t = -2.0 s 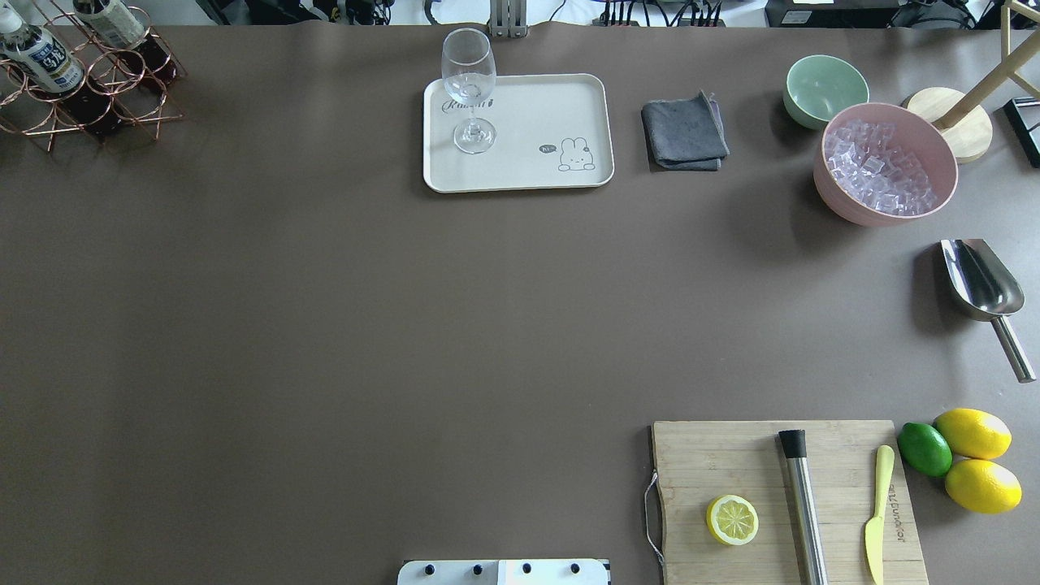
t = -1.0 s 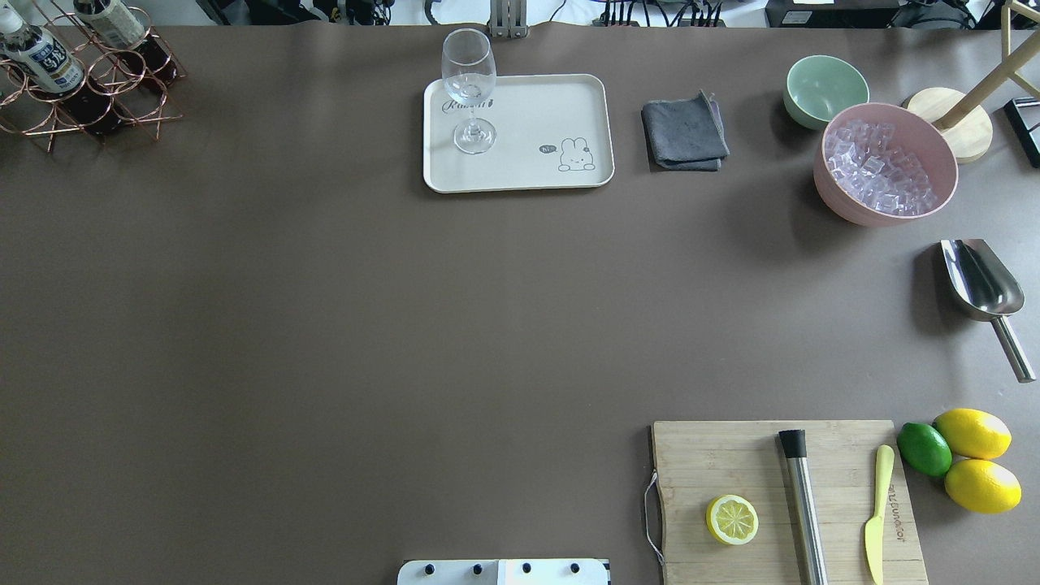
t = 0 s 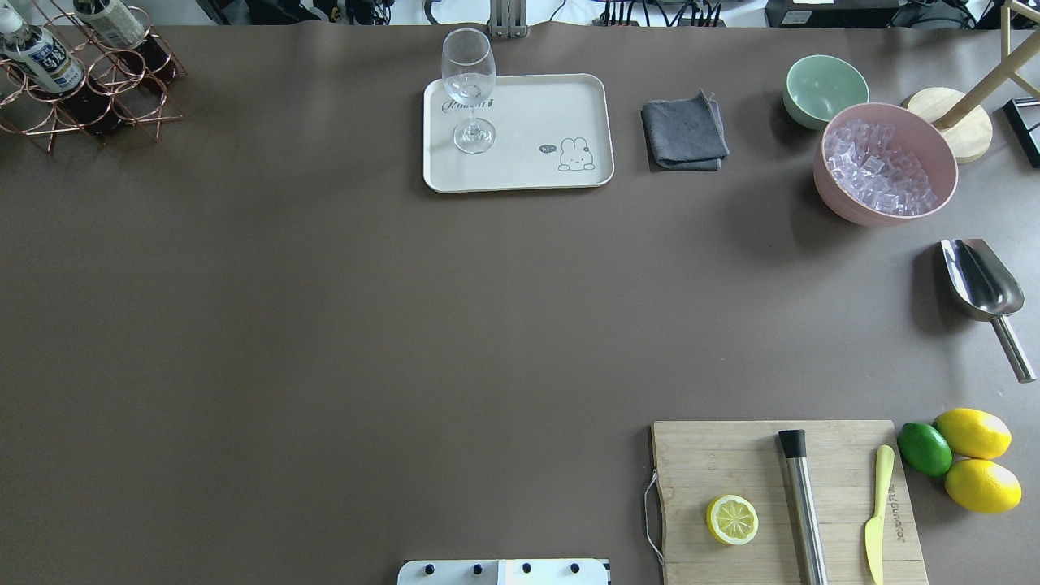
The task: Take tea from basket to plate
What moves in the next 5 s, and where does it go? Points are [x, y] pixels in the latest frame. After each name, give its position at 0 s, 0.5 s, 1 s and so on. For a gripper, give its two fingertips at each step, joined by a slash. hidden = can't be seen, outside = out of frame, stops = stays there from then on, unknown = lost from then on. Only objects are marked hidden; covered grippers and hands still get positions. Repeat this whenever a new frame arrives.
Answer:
copper wire basket: [75, 76] [75, 76] [75, 76] [75, 76] [75, 76] [71, 76] [105, 72] [195, 102] [320, 175] [426, 246] [489, 261]
tea bottle with white cap: [123, 33] [123, 33] [123, 33] [123, 33] [123, 33] [123, 33] [169, 29] [263, 54] [390, 123] [496, 195] [554, 210]
tea bottle with white cap: [57, 71] [57, 71] [57, 71] [57, 71] [57, 71] [55, 71] [92, 68] [185, 102] [313, 182] [421, 260] [488, 278]
tea bottle with white cap: [3, 39] [3, 39] [3, 39] [3, 39] [3, 39] [2, 39] [34, 29] [122, 48] [250, 122] [359, 198] [418, 219]
robot's left gripper: outside outside outside outside outside outside outside outside [238, 59]/[236, 35] [388, 154]/[388, 131] [479, 158]/[476, 136]
robot's right gripper: outside outside outside outside outside outside outside outside outside [990, 234]/outside [964, 231]/[1004, 216]

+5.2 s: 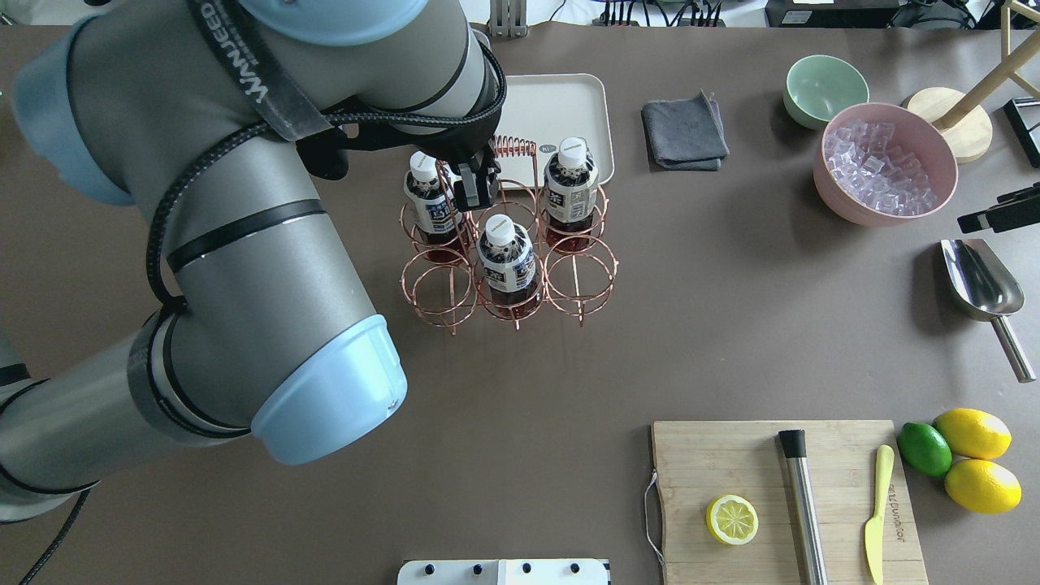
copper wire basket: [509, 250] [485, 301] [482, 312] [481, 319] [479, 326] [480, 329] [481, 330] [482, 331] [487, 336] stops
tea bottle with white cap: [570, 195] [549, 255] [547, 266] [546, 272] [544, 279] [541, 278] [541, 278] [542, 279] [548, 284] [552, 288] [552, 292]
tea bottle with white cap: [509, 267] [483, 319] [481, 330] [481, 338] [481, 346] [481, 348] [481, 349] [481, 349] [485, 353] stops
tea bottle with white cap: [434, 208] [411, 259] [410, 269] [411, 276] [411, 282] [409, 285] [408, 286] [409, 287] [413, 290] stops
robot's left gripper: [490, 169]/[487, 146] [495, 203]/[492, 182] [502, 217]/[499, 196] [496, 228]/[494, 206] [489, 247]/[487, 226] [476, 257]/[474, 235] [473, 261]/[471, 239] stops
robot's right gripper: [961, 226]/[998, 207] [958, 215]/[988, 183] [949, 207]/[976, 166] [909, 206]/[931, 158] [825, 196]/[844, 144] [761, 225]/[778, 172] [733, 246]/[749, 190] [664, 239]/[683, 180] [580, 245]/[599, 188] [552, 266]/[572, 209] [543, 278]/[561, 226]

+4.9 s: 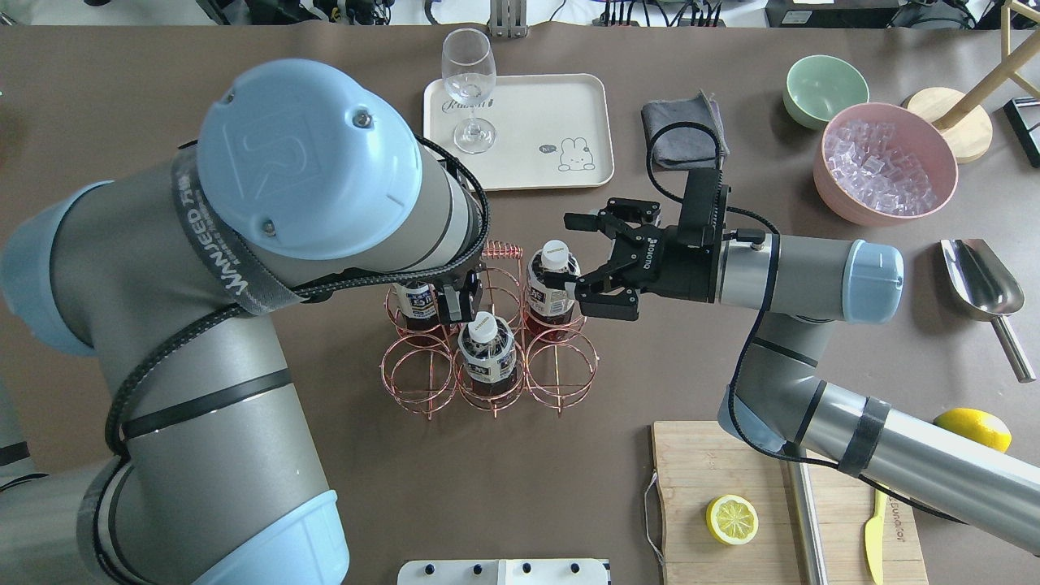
copper wire basket: [489, 340] [489, 342] [494, 343] [504, 332] [507, 328] [500, 325] [453, 294] [333, 236] [184, 160] [75, 106] [39, 91]
tea bottle with white cap: [552, 291] [552, 296] [555, 294] [563, 256] [591, 167] [624, 105] [648, 62] [651, 31] [613, 50] [586, 83] [574, 102]
tea bottle with white cap: [488, 357] [489, 360] [494, 362] [503, 352] [504, 349] [497, 348] [449, 317] [317, 254] [159, 167] [41, 120] [7, 105]
tea bottle with white cap: [418, 296] [419, 298] [422, 300] [430, 293] [432, 291] [424, 287] [377, 256] [266, 189] [117, 107] hidden hidden
robot's left gripper: [475, 267]/[473, 244] [479, 269]/[477, 247] [480, 269]/[478, 246] [479, 268]/[478, 246] [477, 266]/[475, 244] [464, 260]/[462, 237] [399, 207]/[397, 182] [253, 143]/[254, 120] [30, 22]/[32, 1] outside outside
robot's right gripper: [545, 276]/[564, 222] [536, 287]/[552, 241] [536, 270]/[544, 248] [539, 226]/[548, 203] [574, 106]/[585, 83] [611, 22]/[625, 1] outside outside outside [580, 31]/[600, 23] [569, 52]/[589, 44]

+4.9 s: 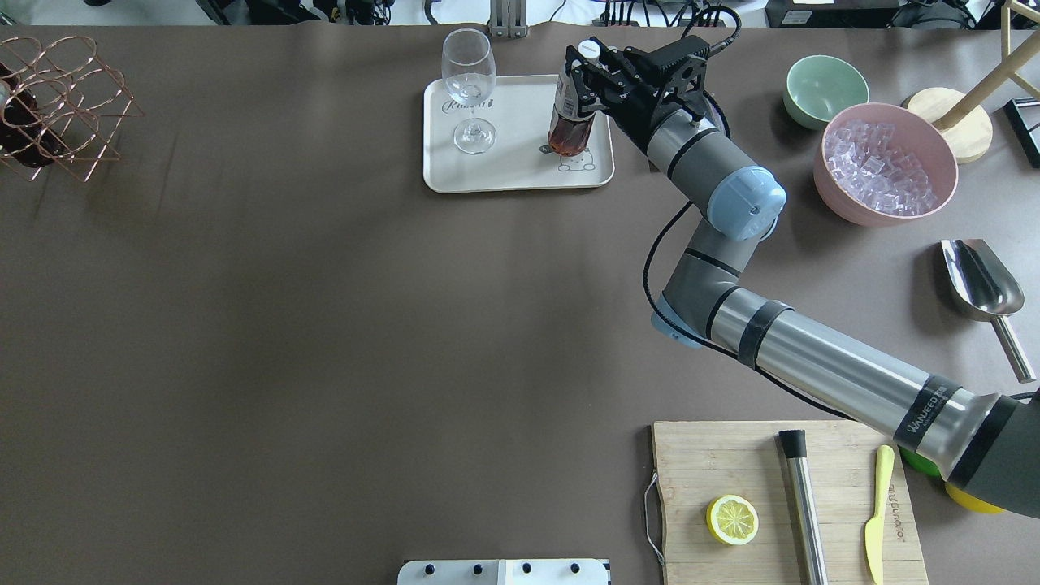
copper wire basket: [36, 101] [47, 65] [53, 67] [56, 75] [56, 88] stops
tea bottle with white cap: [5, 119] [14, 71] [19, 70] [22, 77] [22, 92] stops
robot's right gripper: [570, 51]/[589, 43] [569, 54]/[588, 46] [561, 55]/[606, 36] [574, 5]/outside [621, 9]/outside [681, 63]/[722, 27] [856, 100]/[896, 77] [964, 164]/[1007, 155] [1036, 233]/outside outside outside

